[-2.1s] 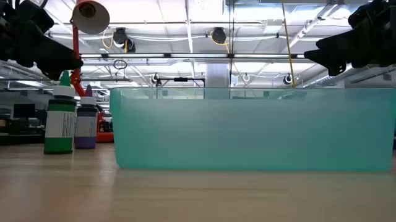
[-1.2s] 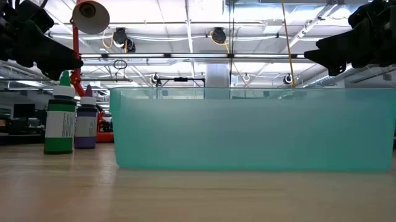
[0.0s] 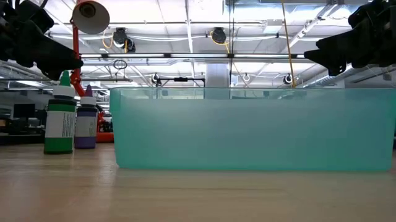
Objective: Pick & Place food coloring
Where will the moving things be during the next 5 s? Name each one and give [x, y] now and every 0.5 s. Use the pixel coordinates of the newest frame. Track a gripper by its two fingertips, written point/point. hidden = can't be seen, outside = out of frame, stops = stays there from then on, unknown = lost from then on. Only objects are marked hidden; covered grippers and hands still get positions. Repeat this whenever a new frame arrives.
robot's right gripper: [313, 58]/[304, 65] [313, 58]/[304, 65] [313, 55]/[304, 63] [312, 47]/[304, 57] [302, 48]/[302, 58] [301, 54]/[304, 62] [297, 59]/[303, 62] [294, 95]/[302, 96] [289, 123]/[297, 123] [289, 128]/[297, 129] [288, 131]/[295, 132]

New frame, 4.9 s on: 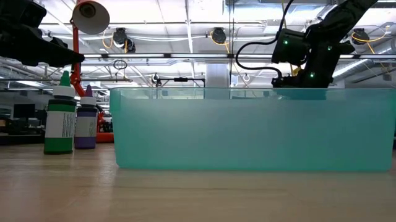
dark food coloring bottle: hidden hidden hidden hidden hidden [255, 65] [261, 79] hidden hidden hidden hidden
robot's right gripper: [288, 131]/[295, 132] [289, 131]/[295, 132] [290, 131]/[294, 132] [292, 132]/[295, 132] [290, 131]/[291, 131] [263, 80]/[264, 80] [254, 71]/[254, 72] [283, 112]/[282, 112] [281, 132]/[280, 131] [277, 119]/[276, 121] [258, 76]/[259, 80]

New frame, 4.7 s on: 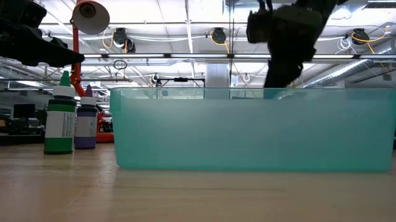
robot's right gripper: [265, 89]/[266, 95] [260, 85]/[263, 88] [261, 112]/[263, 113] [258, 125]/[260, 125] [262, 132]/[264, 131] [260, 132]/[262, 131] [266, 136]/[267, 135] [264, 136]/[265, 135] [263, 136]/[265, 135] [262, 136]/[263, 135] [261, 132]/[261, 132]

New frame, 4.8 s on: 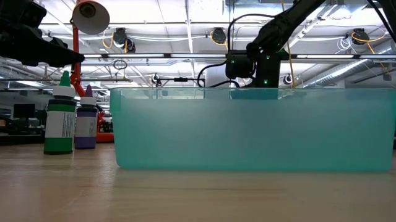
translucent teal plastic bin: [254, 129] [254, 129] [254, 129] [254, 129] [254, 129] [255, 129] [257, 129] [259, 129] [264, 129] stops
robot's right gripper: [261, 135]/[262, 135] [252, 96]/[253, 97] [254, 40]/[253, 42] [285, 74]/[284, 76] [301, 107]/[300, 108] [313, 124]/[311, 125] [324, 108]/[322, 110] [322, 123]/[320, 124] [332, 136]/[329, 137] [319, 125]/[314, 129] [308, 88]/[305, 93]

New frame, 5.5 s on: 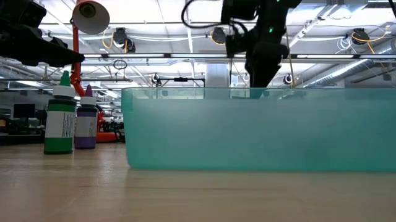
orange food coloring bottle: hidden hidden hidden hidden hidden hidden hidden hidden [244, 83] [236, 69] hidden
robot's right gripper: [257, 97]/[254, 97] [256, 110]/[254, 110] [261, 125]/[259, 124] [256, 128]/[255, 127] [257, 134]/[256, 133] [257, 134]/[256, 133] [256, 133]/[256, 133] [257, 130]/[257, 130] [239, 62]/[239, 62] [247, 87]/[245, 88] [263, 118]/[261, 118]

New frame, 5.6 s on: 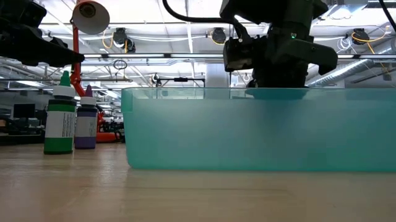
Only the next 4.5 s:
robot's right gripper: [268, 131]/[266, 132] [272, 123]/[265, 124] [240, 71]/[240, 73] [237, 109]/[238, 109] [236, 130]/[237, 130] [236, 131]/[237, 131] [236, 130]/[236, 130] [235, 71]/[235, 72] [279, 82]/[278, 83] [292, 106]/[291, 108]

